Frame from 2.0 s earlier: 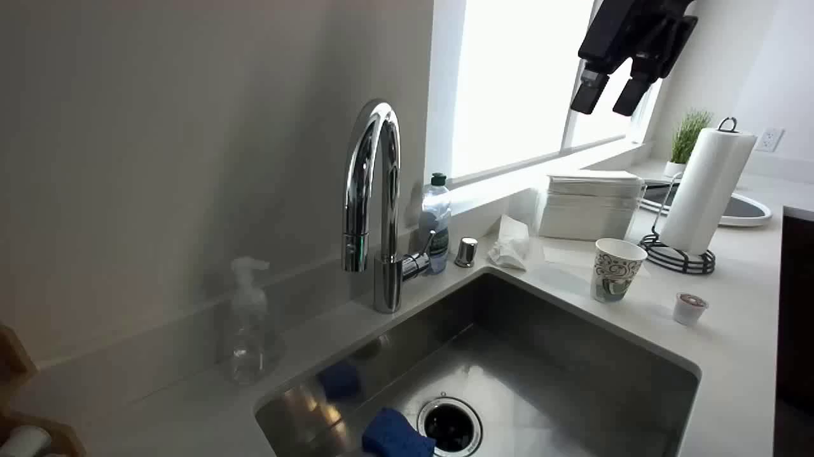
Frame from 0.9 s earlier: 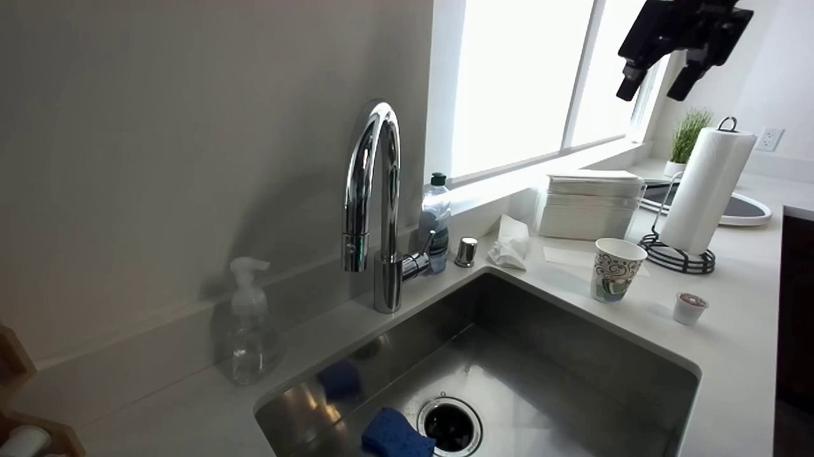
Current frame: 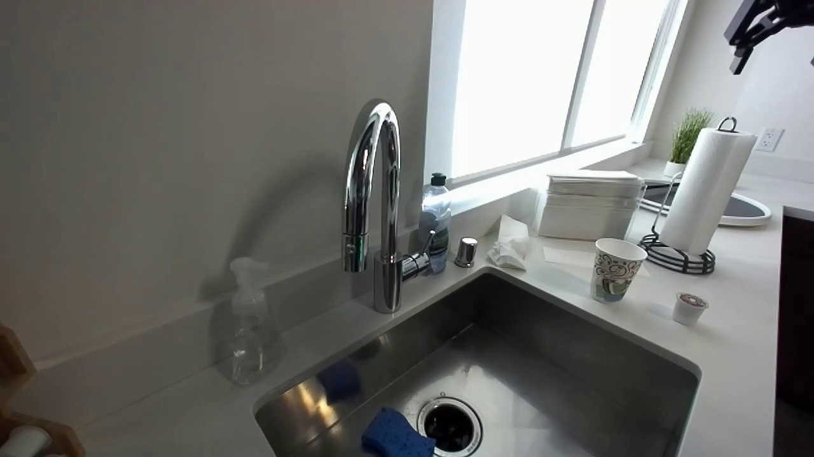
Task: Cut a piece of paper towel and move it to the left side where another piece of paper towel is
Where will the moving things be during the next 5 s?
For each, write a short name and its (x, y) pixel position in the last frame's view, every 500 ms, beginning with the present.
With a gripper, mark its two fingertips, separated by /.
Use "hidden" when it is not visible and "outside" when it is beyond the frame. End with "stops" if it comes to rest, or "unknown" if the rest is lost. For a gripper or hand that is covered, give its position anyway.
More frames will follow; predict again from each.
gripper: outside/(739, 71) outside/(739, 71) outside/(748, 73) outside/(753, 93) (786, 116)/(727, 109) (785, 140)/(727, 136) (791, 141)/(732, 138) (787, 141)/(730, 137) (786, 145)/(743, 142) (771, 144)/(755, 142) (743, 143)/(742, 143)

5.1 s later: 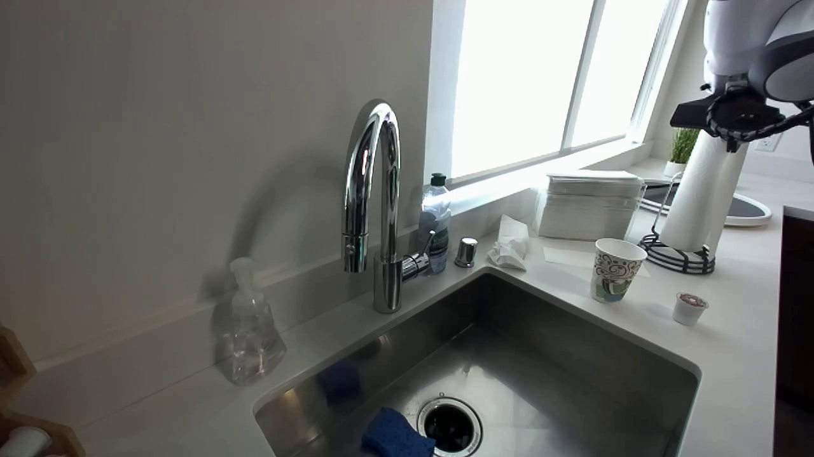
white paper towel sheet: (715, 197) (719, 211) (711, 214) (700, 211) (690, 209) (686, 224) (692, 260) (695, 263) (691, 241) (687, 219) (660, 189)
gripper: (734, 148)/(734, 148) (706, 169)/(705, 169) (688, 176)/(688, 176) (669, 161)/(669, 161) (668, 148)/(667, 148) (652, 164)/(651, 164) (630, 220)/(629, 220) (616, 243)/(616, 242) (653, 204)/(652, 204) (675, 159)/(675, 159) (674, 125)/(674, 125)

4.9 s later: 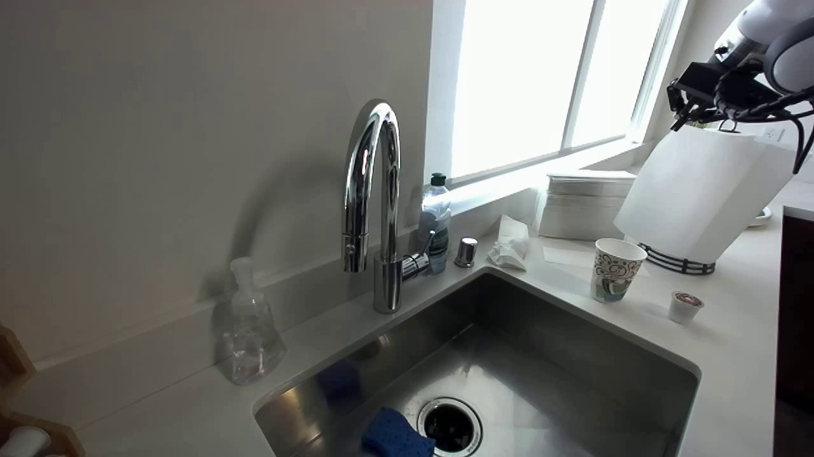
white paper towel sheet: (663, 190) (645, 183) (625, 180) (626, 187) (628, 195) (629, 205) (626, 218) (625, 224) stops
gripper: (675, 128)/(675, 127) (654, 120)/(654, 120) (624, 120)/(624, 119) (605, 129)/(605, 129) (614, 138)/(613, 138) (620, 140)/(619, 140) (646, 139)/(625, 131) (720, 135)/(668, 123) (713, 132)/(667, 116) (707, 140)/(666, 124) (679, 163)/(646, 146)

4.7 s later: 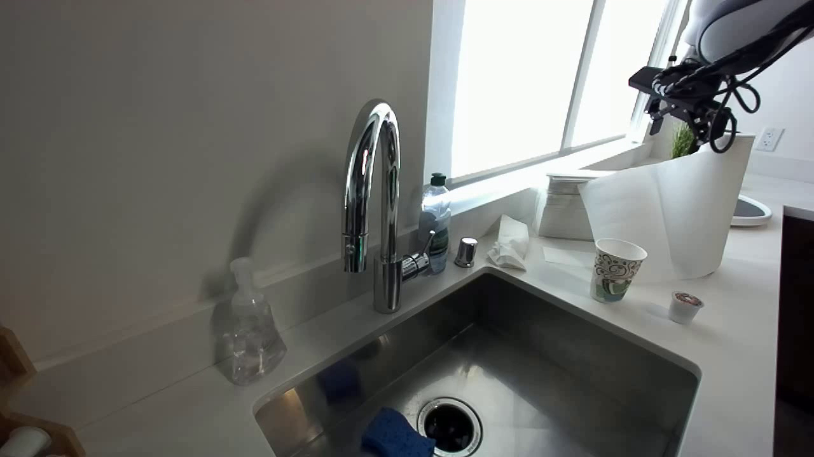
gripper: (693, 151)/(657, 133) (672, 172)/(642, 154) (662, 178)/(641, 163) (648, 170)/(642, 166) (637, 163)/(637, 163) (665, 167)/(652, 159) (675, 164)/(650, 151) (670, 174)/(649, 163) (664, 179)/(651, 172) (651, 166)/(650, 166) (627, 163)/(627, 163)

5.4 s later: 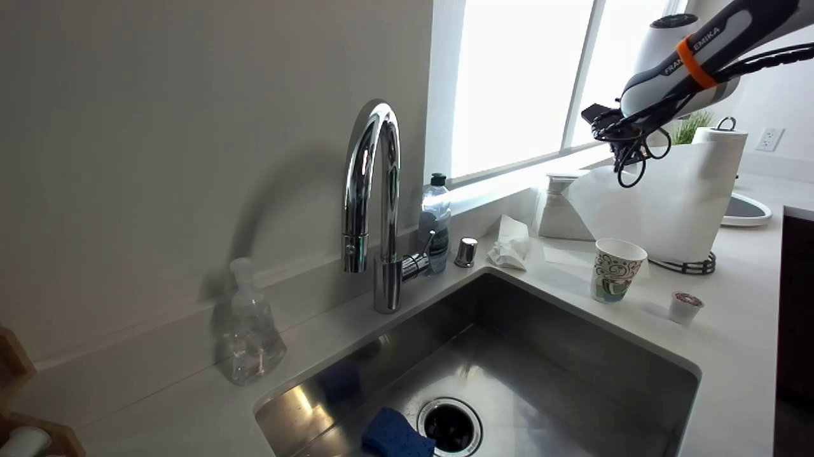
white paper towel sheet: (610, 218) (606, 210) (591, 208) (568, 212) (570, 215) (572, 219) (565, 227) (536, 199) (512, 182) (509, 173) (518, 143)
gripper: (619, 170)/(618, 170) (629, 157)/(629, 157) (595, 147)/(595, 147) (558, 156)/(557, 156) (577, 160)/(577, 160) (578, 163)/(578, 163) (545, 181)/(545, 181) (509, 151)/(509, 150) (497, 120)/(497, 120) (521, 121)/(521, 121) (527, 78)/(527, 77)

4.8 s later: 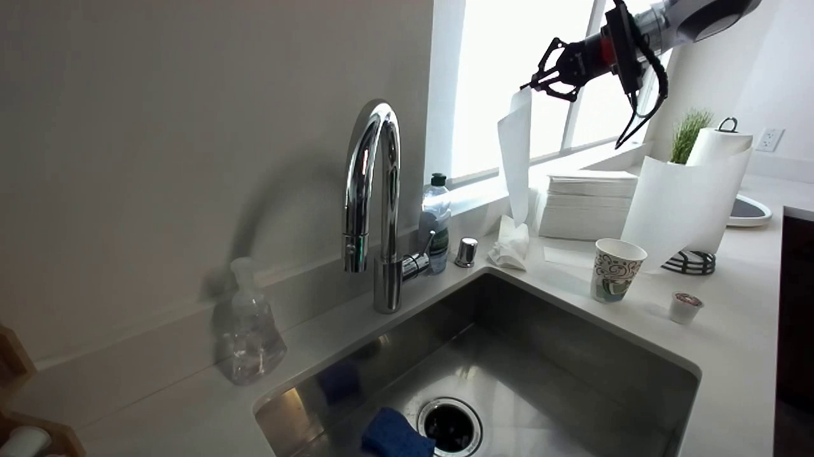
white paper towel sheet: (515, 154) (523, 126) (524, 109) (505, 115) (474, 123) (449, 119) (421, 121) (390, 130) (326, 185) (261, 243) (212, 286)
gripper: (520, 93)/(520, 93) (537, 55)/(537, 54) (513, 34)/(512, 33) (492, 21)/(491, 20) (480, 11)/(479, 10) outside outside outside outside (207, 85)/(205, 85) (161, 148)/(160, 148)

